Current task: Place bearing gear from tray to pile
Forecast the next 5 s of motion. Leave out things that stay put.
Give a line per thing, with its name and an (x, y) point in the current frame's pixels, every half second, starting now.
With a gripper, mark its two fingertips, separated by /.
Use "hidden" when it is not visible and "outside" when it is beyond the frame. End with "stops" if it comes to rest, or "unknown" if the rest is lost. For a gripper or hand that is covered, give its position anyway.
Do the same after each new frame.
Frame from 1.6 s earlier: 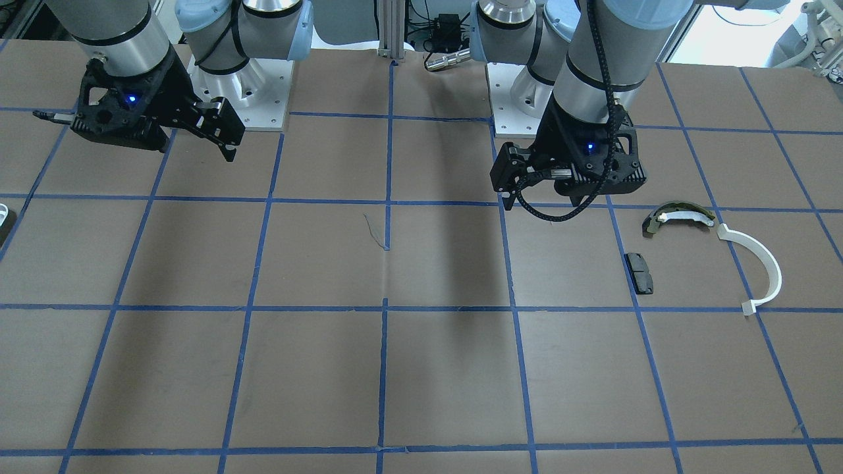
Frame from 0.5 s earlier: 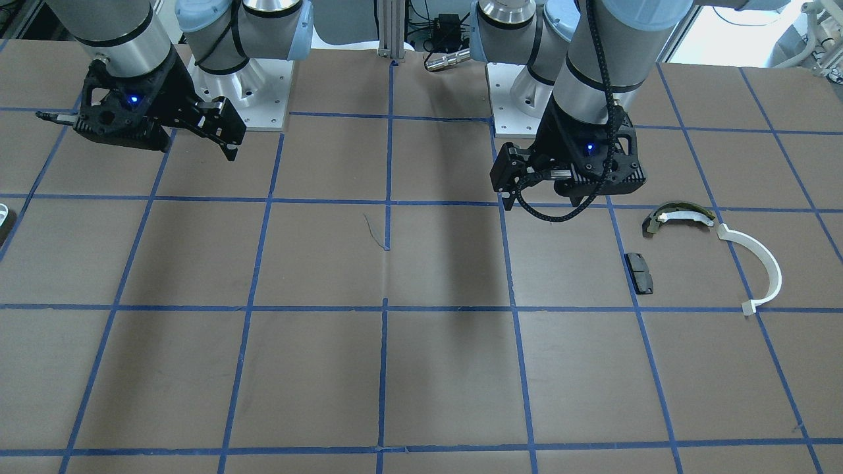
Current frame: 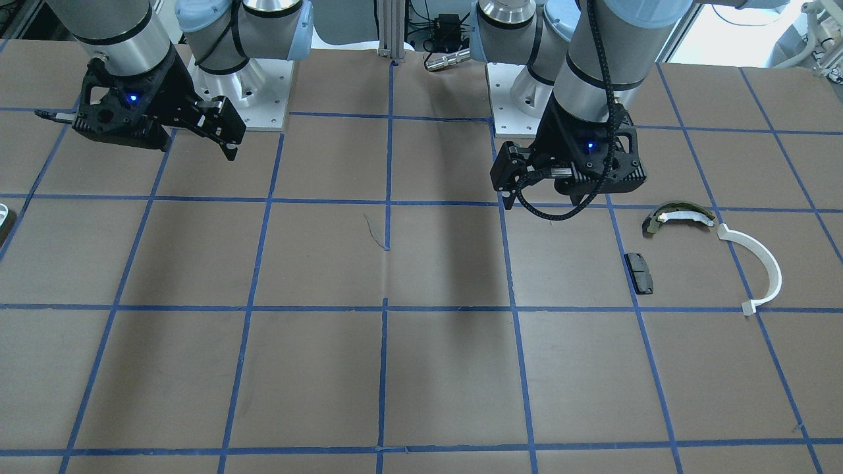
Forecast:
robot's right gripper: (231, 155)/(171, 147) (232, 155)/(171, 147) (232, 156)/(172, 147) (191, 168)/(132, 154) (70, 178)/(16, 158) outside outside outside outside outside outside

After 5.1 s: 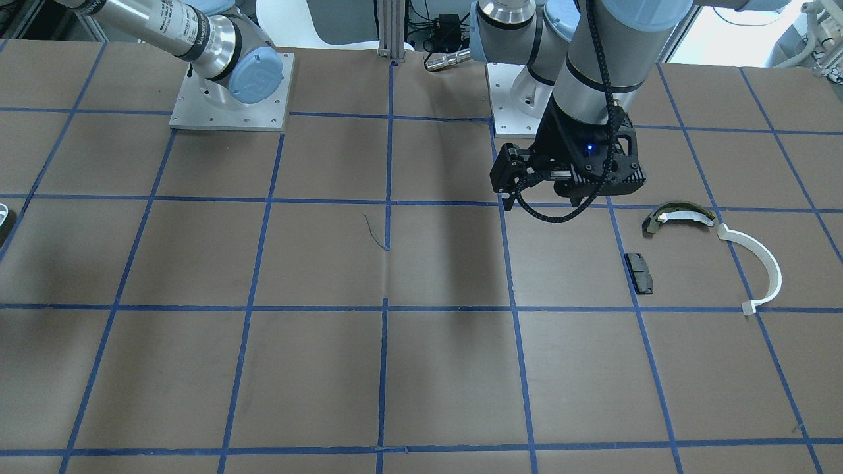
robot's right gripper: outside outside outside outside outside (137, 329)/(126, 321) (287, 315)/(277, 307) (376, 292)/(366, 284) (413, 273)/(404, 266) (416, 272)/(407, 265) (422, 282)/(393, 260)

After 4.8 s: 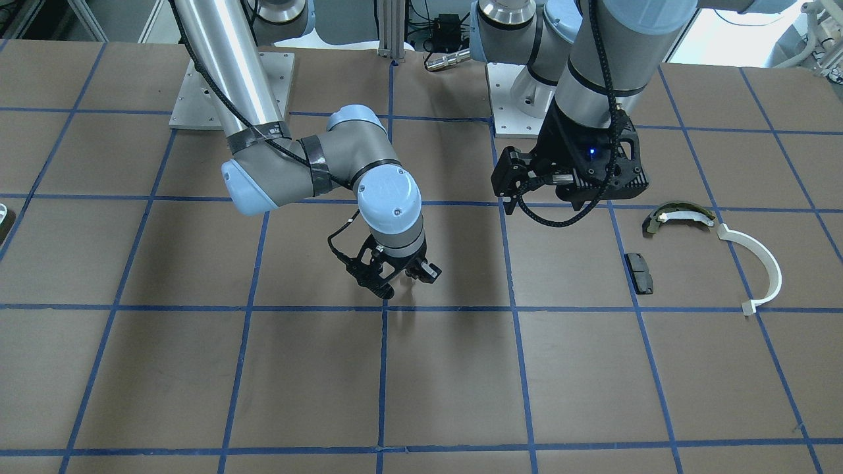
robot's left gripper: (575, 209)/(513, 212) (568, 214)/(507, 218) (527, 232)/(470, 234) (473, 266)/(422, 268) (446, 281)/(399, 284) (438, 281)/(393, 283) (433, 281)/(397, 282) (423, 283)/(408, 283) (438, 280)/(423, 281) (545, 283)/(529, 286) (649, 283)/(634, 284)
robot's right gripper: (421, 277)/(401, 262) (395, 291)/(356, 264) (247, 291)/(204, 267) (104, 267)/(53, 251) outside outside outside outside outside stops

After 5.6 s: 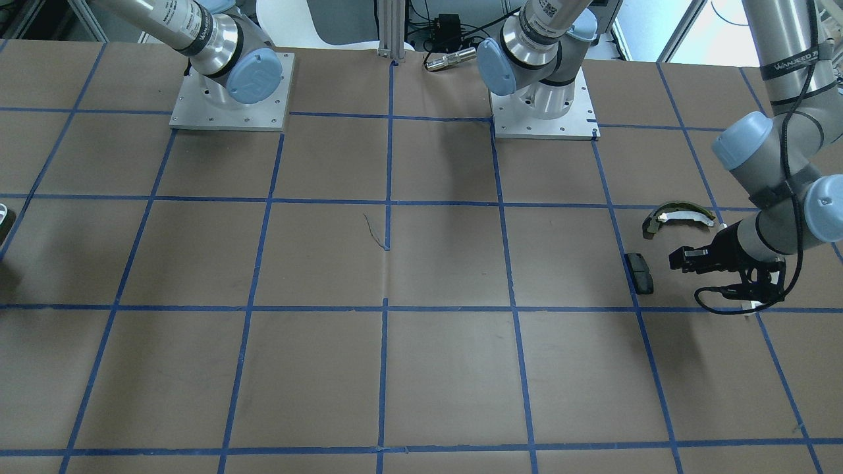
robot's left gripper: (697, 273)/(683, 272) (710, 276)/(678, 275) (728, 276)/(681, 274) (701, 276)/(645, 278) (664, 231)/(600, 235) (631, 211)/(565, 213) (629, 210)/(563, 212) (630, 210)/(564, 212) (629, 211)/(564, 213) (612, 221)/(549, 224) (529, 254)/(474, 257)
robot's right gripper: outside outside outside (15, 267)/(4, 264) (134, 285)/(123, 280) (273, 274)/(263, 269) (370, 270)/(361, 264) (415, 254)/(405, 248) (419, 256)/(408, 250) (401, 278)/(366, 259) (283, 256)/(238, 239)

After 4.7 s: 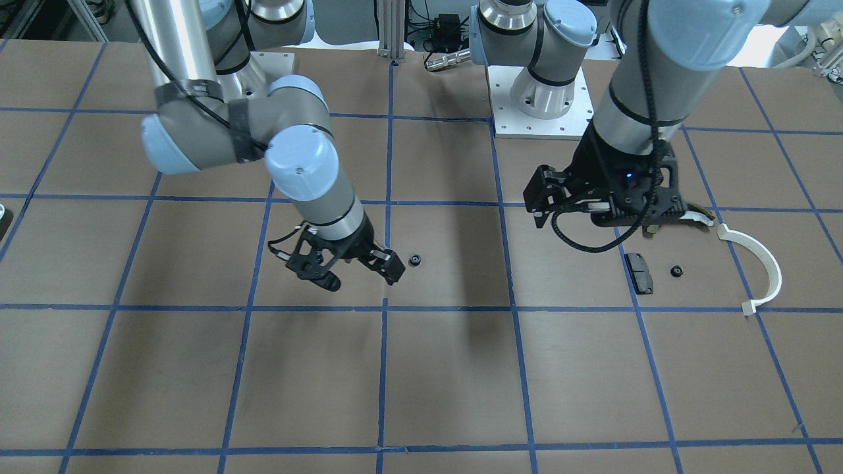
robot's left gripper: (588, 226)/(528, 229) (505, 265)/(453, 267) (457, 264)/(411, 266) (434, 258)/(390, 259) (433, 260)/(390, 260) (433, 265)/(398, 264) (426, 265)/(412, 265) (482, 282)/(467, 283) (611, 300)/(595, 302) (685, 284)/(670, 284) (701, 278)/(687, 277)
robot's right gripper: (374, 277)/(334, 257) (244, 235)/(196, 221) (165, 170)/(111, 158) (176, 140)/(118, 129) (225, 156)/(163, 147) (229, 153)/(168, 143) (228, 146)/(166, 136) stops

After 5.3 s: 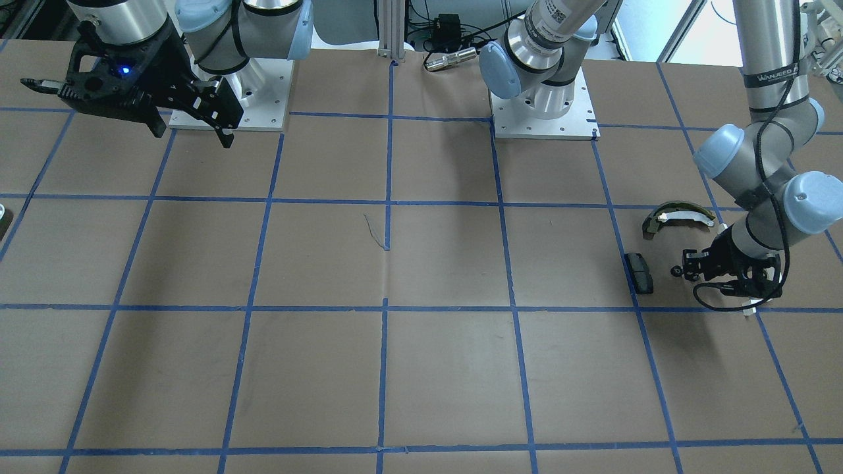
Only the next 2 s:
robot's left gripper: (706, 280)/(688, 279) (734, 276)/(689, 273) (766, 252)/(711, 249) (699, 191)/(633, 197) (616, 165)/(551, 166)

